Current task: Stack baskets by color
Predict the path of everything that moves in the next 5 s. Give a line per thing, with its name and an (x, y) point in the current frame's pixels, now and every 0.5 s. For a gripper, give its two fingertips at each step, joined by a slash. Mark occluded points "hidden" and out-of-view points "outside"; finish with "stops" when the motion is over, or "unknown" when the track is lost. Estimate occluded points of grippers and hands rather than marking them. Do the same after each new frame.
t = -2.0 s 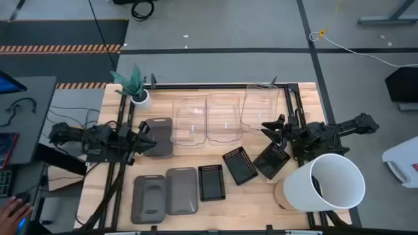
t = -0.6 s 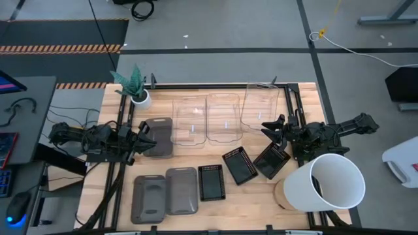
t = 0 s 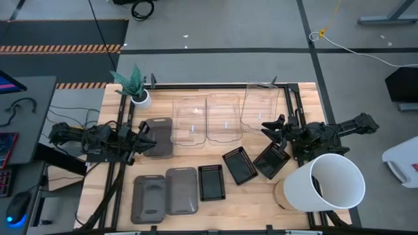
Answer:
gray plastic basket: (149, 199) (149, 199) (149, 199) (149, 199) (149, 199) (149, 199) (149, 199) (149, 199) (149, 199) (146, 201) (138, 197)
robot's left gripper: (158, 143)/(157, 144) (158, 143)/(157, 144) (156, 150)/(155, 150) (155, 163)/(155, 163) (153, 167)/(153, 167) (157, 174)/(157, 175) (152, 175)/(153, 180) (152, 173)/(151, 181) (152, 173)/(151, 180) (149, 178)/(149, 179) (140, 171)/(140, 171)

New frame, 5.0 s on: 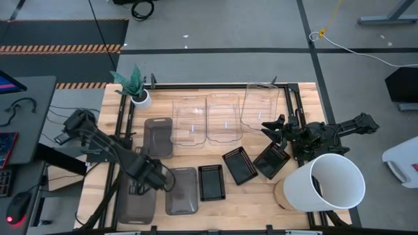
gray plastic basket: (138, 197) (145, 170) (148, 134) (152, 130) (153, 135) (151, 140) (147, 144) stops
gray plastic basket: (159, 138) (159, 138) (159, 138) (159, 138) (157, 138) (153, 142) (149, 146) stops
robot's left gripper: (140, 171)/(140, 171) (146, 146)/(146, 146) (145, 113)/(145, 113) (149, 109)/(149, 109) (152, 115)/(152, 115) (145, 126)/(145, 126) (150, 125)/(150, 129) (153, 121)/(152, 129) (168, 147)/(168, 154) (183, 160)/(184, 166) (183, 166)/(184, 172)

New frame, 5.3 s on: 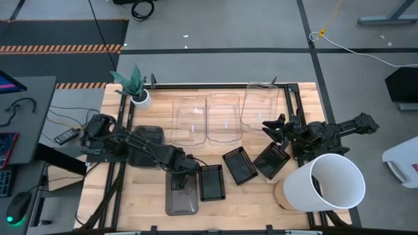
gray plastic basket: (182, 191) (177, 196) (158, 182) (152, 163) (145, 144) (143, 146) (143, 151) stops
robot's left gripper: (182, 170)/(182, 174) (177, 173)/(177, 173) (160, 160)/(160, 160) (149, 132)/(149, 132) (146, 117)/(146, 117) (144, 124)/(144, 124) (146, 130)/(146, 134) (161, 125)/(163, 134) (177, 136)/(179, 144) (191, 135)/(191, 145) (190, 139)/(190, 147)

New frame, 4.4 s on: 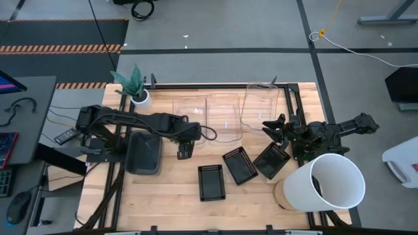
clear plastic basket: (189, 121) (188, 120) (188, 119) (191, 108) (207, 97) (220, 104) (218, 112) (214, 118) stops
clear plastic basket: (224, 118) (224, 118) (224, 118) (224, 118) (224, 118) (224, 118) (220, 119) (214, 119) stops
robot's left gripper: (190, 135)/(191, 145) (191, 138)/(190, 146) (189, 145)/(189, 145) (186, 131)/(186, 131) (210, 123)/(210, 123) (225, 133)/(225, 133) (220, 138)/(220, 138) (213, 139)/(212, 144) (214, 138)/(213, 146) (202, 141)/(202, 148) (186, 146)/(185, 152)

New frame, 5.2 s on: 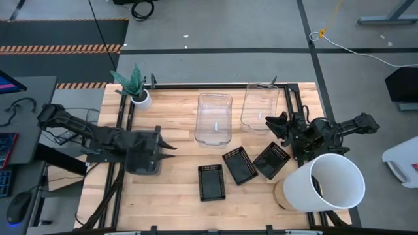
clear plastic basket: (260, 107) (260, 107) (260, 107) (260, 107) (259, 107) (250, 105) (240, 104) (229, 105) (218, 110) (217, 117) (217, 117)
robot's left gripper: (178, 148)/(177, 155) (165, 142)/(165, 147) (163, 143)/(163, 144) stops
robot's right gripper: (265, 122)/(265, 117) (254, 121)/(257, 116) (246, 130)/(249, 124) (247, 131)/(250, 122) (248, 131)/(251, 125) (253, 131)/(253, 131) (237, 122)/(237, 122) (214, 137)/(214, 137) (211, 139)/(211, 139) (209, 145)/(210, 142) (217, 135)/(218, 128)

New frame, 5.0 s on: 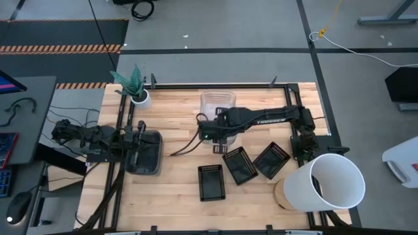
clear plastic basket: (217, 118) (207, 119) (198, 119) (189, 120) stops
clear plastic basket: (217, 119) (207, 120) (198, 121) (189, 121) stops
clear plastic basket: (217, 117) (208, 117) (198, 118) (189, 119) stops
black perforated basket: (272, 160) (272, 160) (272, 160) (272, 160) (272, 160) (272, 160) (271, 160) (268, 162) (259, 164) (247, 167) (236, 170)
robot's right gripper: (216, 136)/(217, 129) (238, 118)/(240, 113) (228, 121)/(230, 117) (213, 129)/(215, 126) (237, 156)/(237, 150) (263, 155)/(262, 148) (264, 153)/(262, 147) (264, 154)/(264, 153) (268, 148)/(268, 147) (250, 150)/(250, 150) (245, 168)/(245, 168)

